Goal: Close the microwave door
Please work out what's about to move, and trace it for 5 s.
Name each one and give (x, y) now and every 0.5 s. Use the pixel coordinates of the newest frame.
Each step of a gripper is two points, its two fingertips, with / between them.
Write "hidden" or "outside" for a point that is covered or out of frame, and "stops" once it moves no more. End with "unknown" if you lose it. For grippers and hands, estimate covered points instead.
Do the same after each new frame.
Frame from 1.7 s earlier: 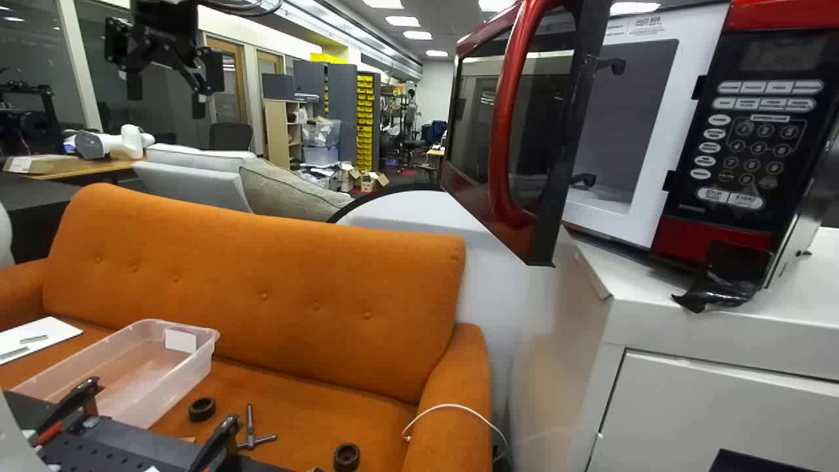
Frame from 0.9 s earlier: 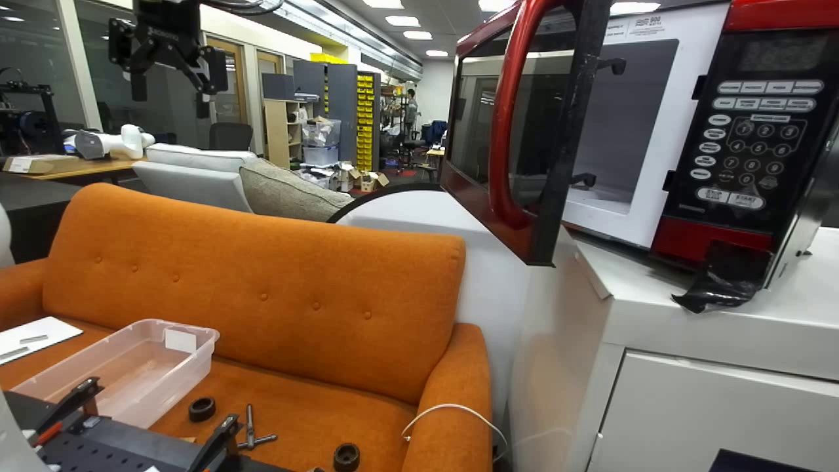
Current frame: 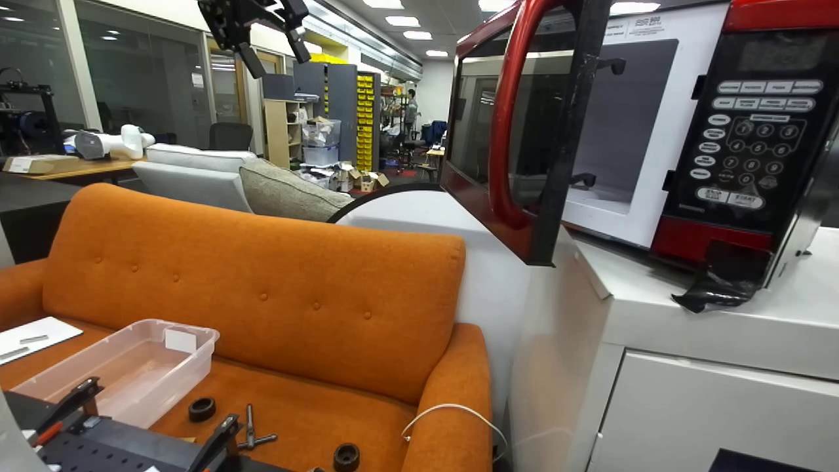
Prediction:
gripper: (305, 61)/(263, 76) (304, 61)/(263, 77) (333, 43)/(298, 67) (370, 9)/(349, 54) (369, 7)/(350, 53) outside/(362, 32) outside/(404, 52) (440, 10)/(418, 62) (440, 18)/(421, 66) (464, 64)/(451, 98) (496, 95)/(478, 124)

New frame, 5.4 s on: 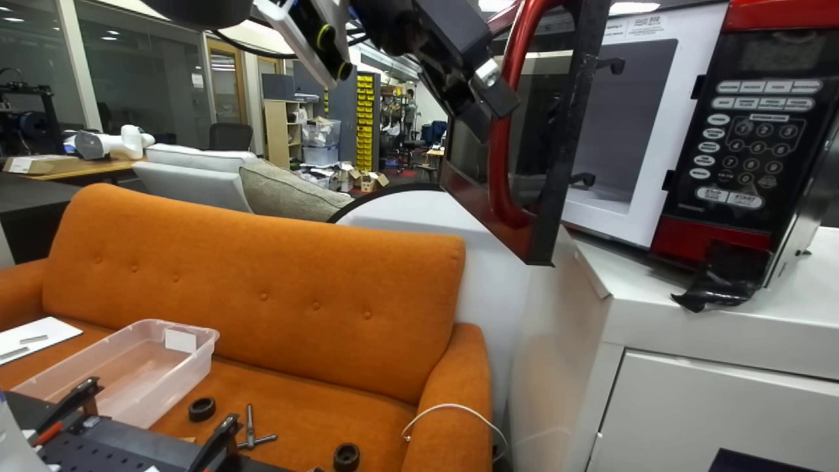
red microwave door: (516, 118) (516, 118) (516, 118) (520, 118) (526, 118) (540, 118) (556, 119) (565, 121) stops
gripper: (510, 110)/(488, 136) (519, 129)/(495, 151) (514, 156)/(501, 164) (515, 157)/(507, 160) (525, 158)/(522, 158) (553, 157)/(553, 156) (597, 132)/(598, 132) (625, 115)/(625, 118) (633, 108)/(631, 111) (641, 93)/(638, 97) (641, 93)/(637, 98)

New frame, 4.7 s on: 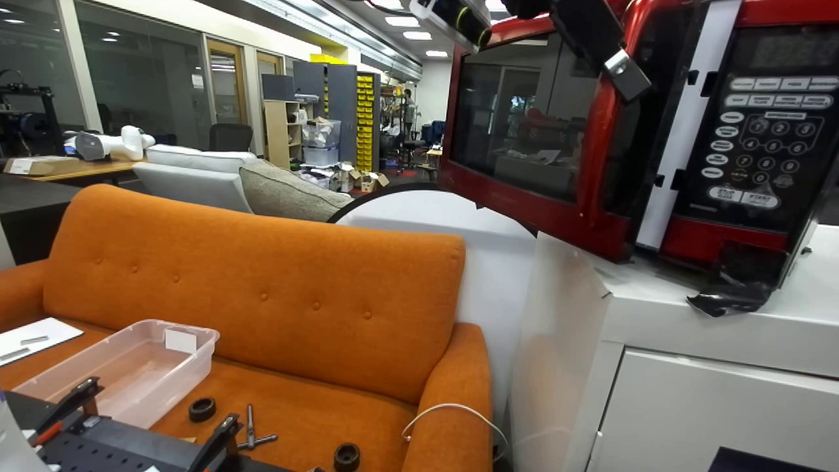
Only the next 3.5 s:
red microwave door: (569, 121) (570, 121) (582, 123) stops
gripper: (641, 93)/(637, 98) (641, 93)/(637, 98) (631, 101)/(629, 107) (666, 113)/(669, 112) (667, 115)/(671, 113) (665, 98)/(655, 102) (637, 79)/(608, 87) (611, 66)/(567, 81)

